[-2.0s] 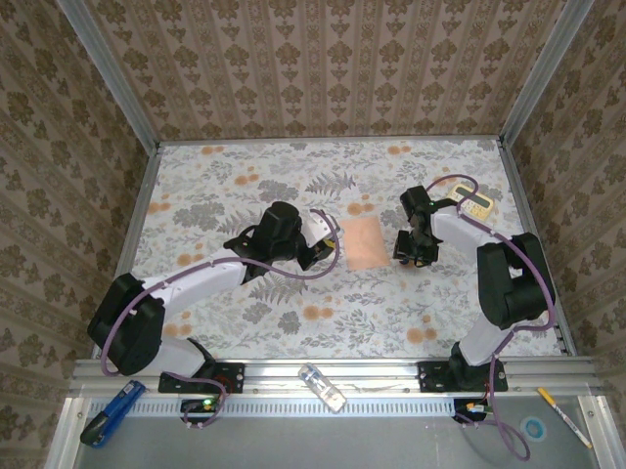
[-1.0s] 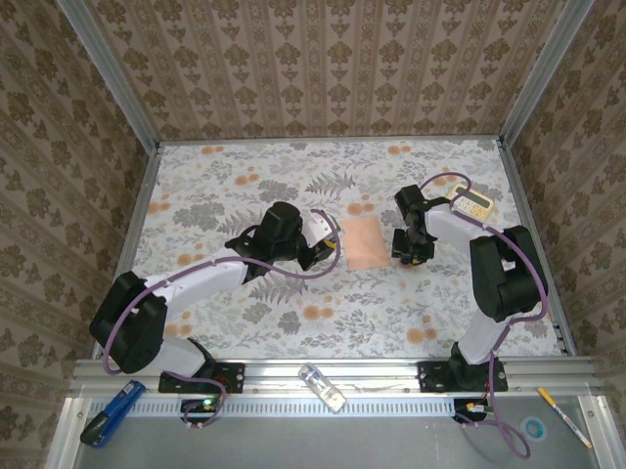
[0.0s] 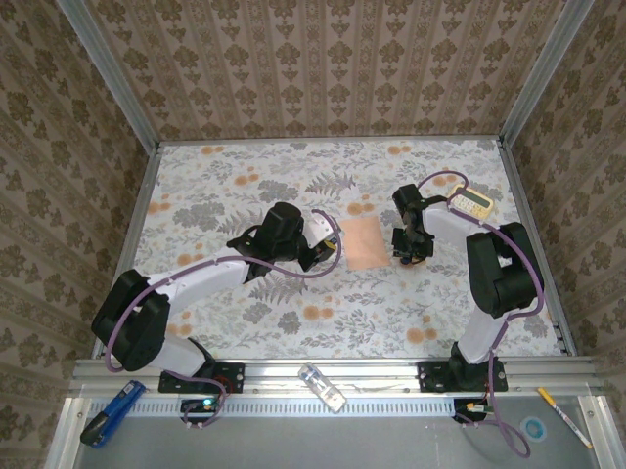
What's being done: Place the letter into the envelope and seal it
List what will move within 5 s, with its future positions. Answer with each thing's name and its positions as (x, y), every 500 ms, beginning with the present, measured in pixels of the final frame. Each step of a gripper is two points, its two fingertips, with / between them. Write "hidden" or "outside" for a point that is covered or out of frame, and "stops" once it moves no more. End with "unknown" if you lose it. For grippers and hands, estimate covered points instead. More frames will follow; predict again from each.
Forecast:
blue glue cap: (404, 261) (404, 261) (403, 257) (397, 254) (382, 247) (368, 239) (366, 242) (364, 245) (362, 247) (360, 249) (356, 252)
glue stick: hidden hidden hidden (330, 257) (335, 258) (340, 259) stops
robot's left gripper: (330, 241)/(333, 246) (330, 242)/(333, 247) (331, 244)/(334, 249) (335, 252)/(337, 257) (339, 258)/(341, 263) stops
robot's right gripper: (401, 255)/(411, 256) (402, 255)/(410, 256) (401, 250)/(410, 252) (395, 248)/(403, 250) (377, 240)/(383, 244) (366, 233)/(371, 238) (365, 238)/(370, 244) (359, 240)/(363, 245) (358, 243)/(362, 248) (358, 245)/(363, 250) (353, 246)/(358, 252)

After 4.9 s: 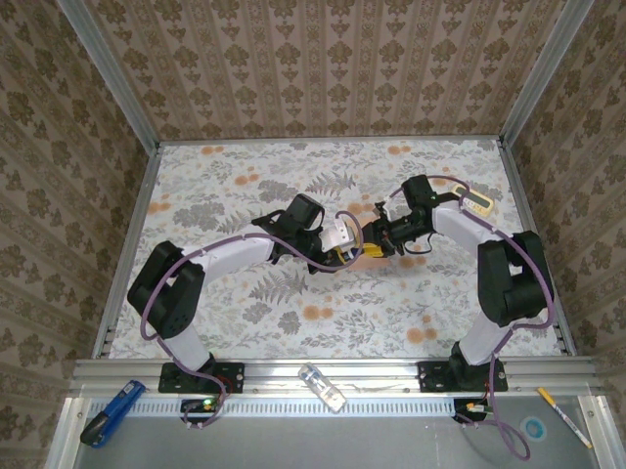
blue glue cap: (358, 251) (350, 254) (347, 253) (344, 252) (341, 253) (337, 248) hidden hidden (313, 241) stops
glue stick: (343, 257) (340, 259) (336, 258) (333, 257) (331, 258) (328, 253) hidden hidden (309, 254) stops
robot's left gripper: (343, 259)/(344, 265) (339, 262)/(341, 267) (335, 260)/(337, 265) (333, 258)/(335, 263) (331, 259)/(333, 263) (330, 249)/(333, 254) (307, 257)/(311, 261) (303, 250)/(311, 252) (288, 245)/(318, 252) (218, 198)/(254, 201) (185, 223)/(219, 221)
robot's right gripper: (354, 246)/(359, 251) (348, 249)/(353, 254) (342, 248)/(347, 252) (339, 246)/(344, 250) (337, 246)/(342, 251) (332, 239)/(340, 247) (351, 222)/(360, 231) (357, 229)/(367, 238) (367, 226)/(380, 235) (416, 200)/(448, 210) (434, 214)/(468, 221)

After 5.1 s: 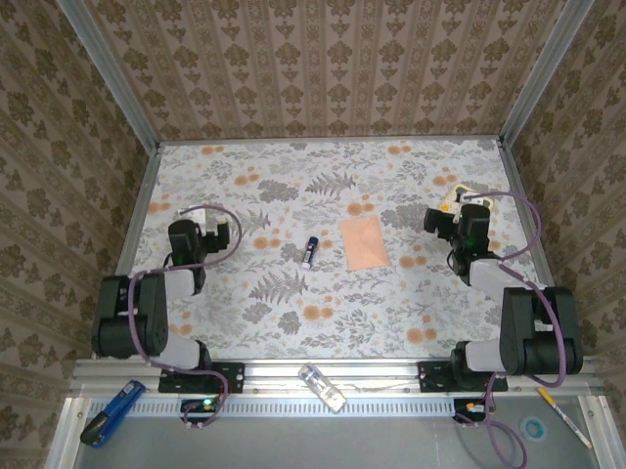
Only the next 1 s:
robot's right gripper: (435, 211)/(468, 217) (419, 219)/(452, 221) (419, 216)/(452, 217)

